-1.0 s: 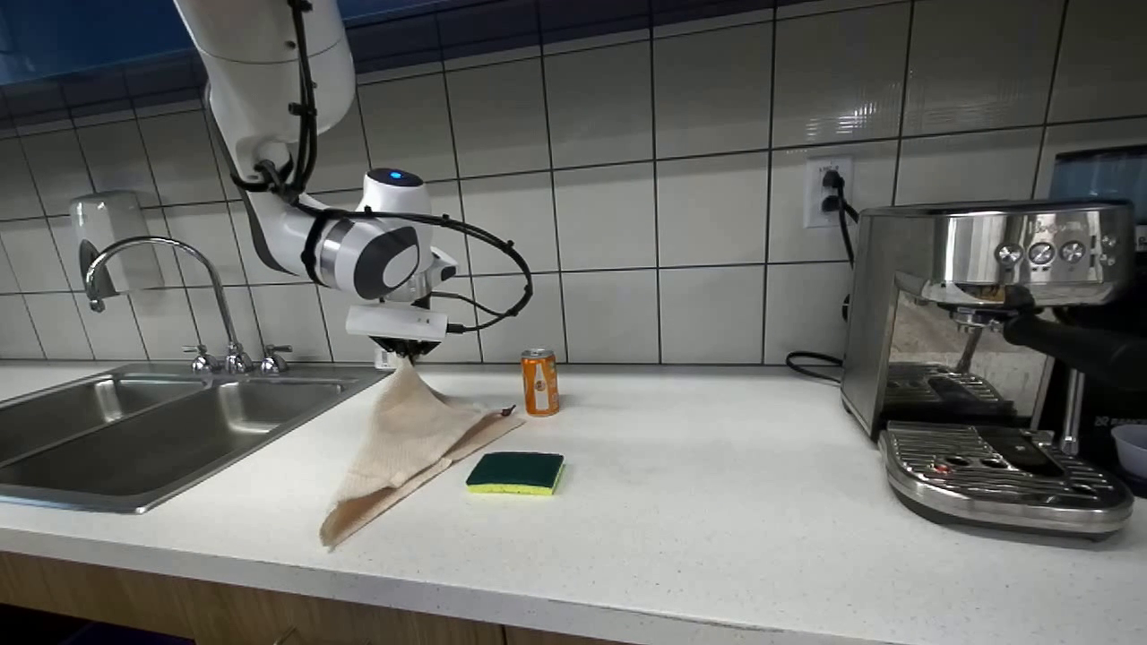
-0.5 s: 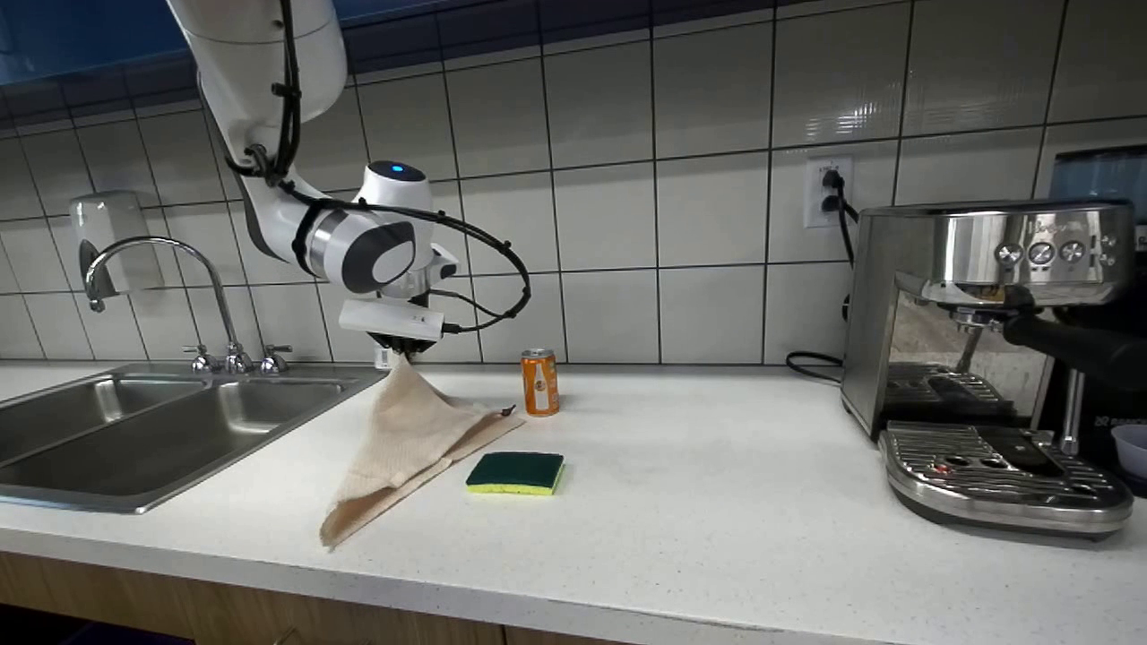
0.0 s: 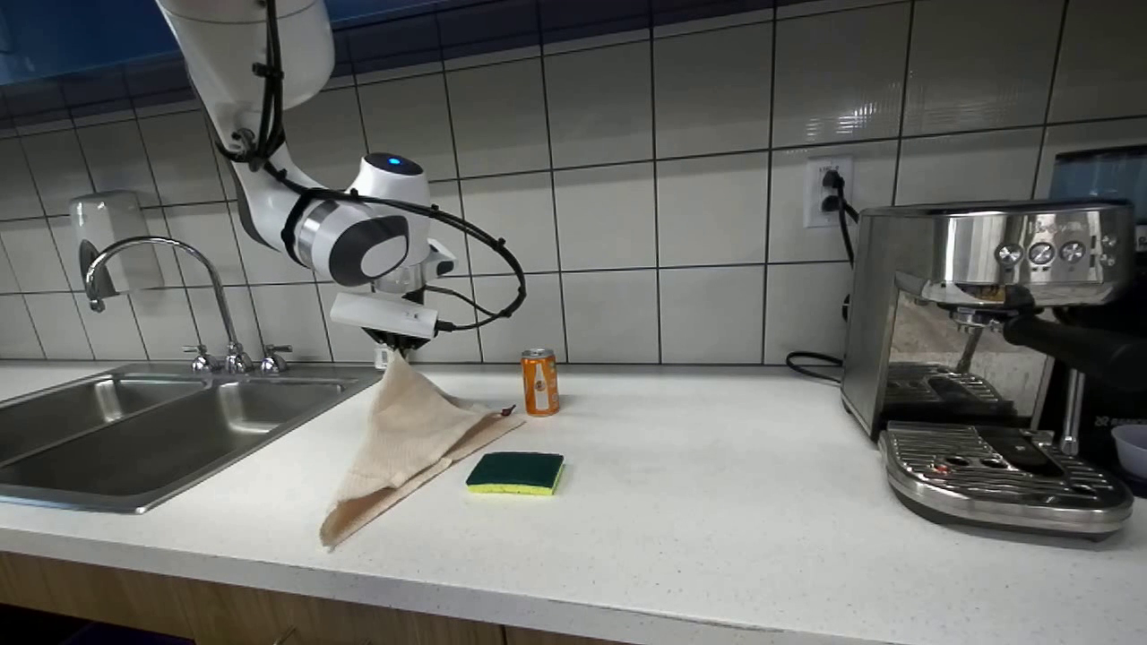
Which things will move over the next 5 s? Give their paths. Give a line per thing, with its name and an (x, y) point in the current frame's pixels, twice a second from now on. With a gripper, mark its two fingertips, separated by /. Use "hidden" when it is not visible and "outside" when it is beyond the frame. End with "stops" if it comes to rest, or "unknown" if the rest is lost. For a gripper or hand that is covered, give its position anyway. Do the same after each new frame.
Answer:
gripper: (401, 360)/(400, 360) (406, 357)/(405, 357) (406, 353)/(405, 353) (406, 357)/(405, 357) (409, 362)/(407, 362) (402, 362)/(400, 362) (396, 372)/(394, 371) (394, 378)/(392, 377) (389, 382)/(388, 382) (379, 396)/(377, 396) (372, 410)/(370, 410)

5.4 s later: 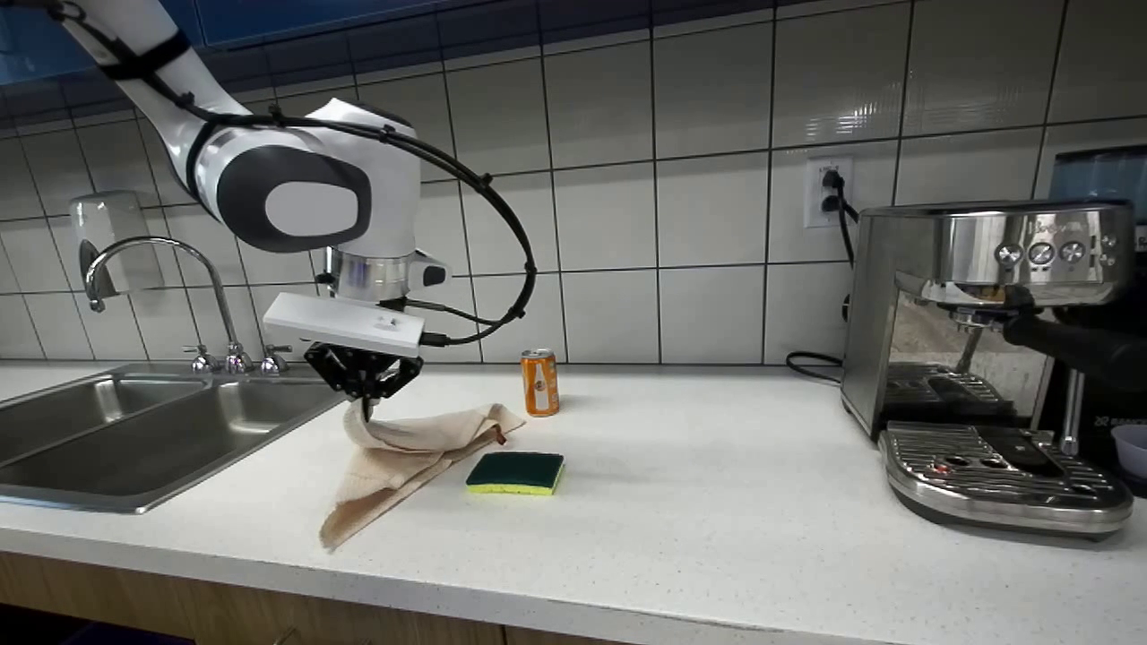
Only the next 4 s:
gripper: (365, 419)/(363, 419) (384, 415)/(341, 412) (399, 407)/(325, 401) (391, 419)/(313, 413) (406, 416)/(327, 418) (423, 411)/(344, 416) (440, 393)/(362, 401) (448, 380)/(371, 390) (448, 380)/(371, 391)

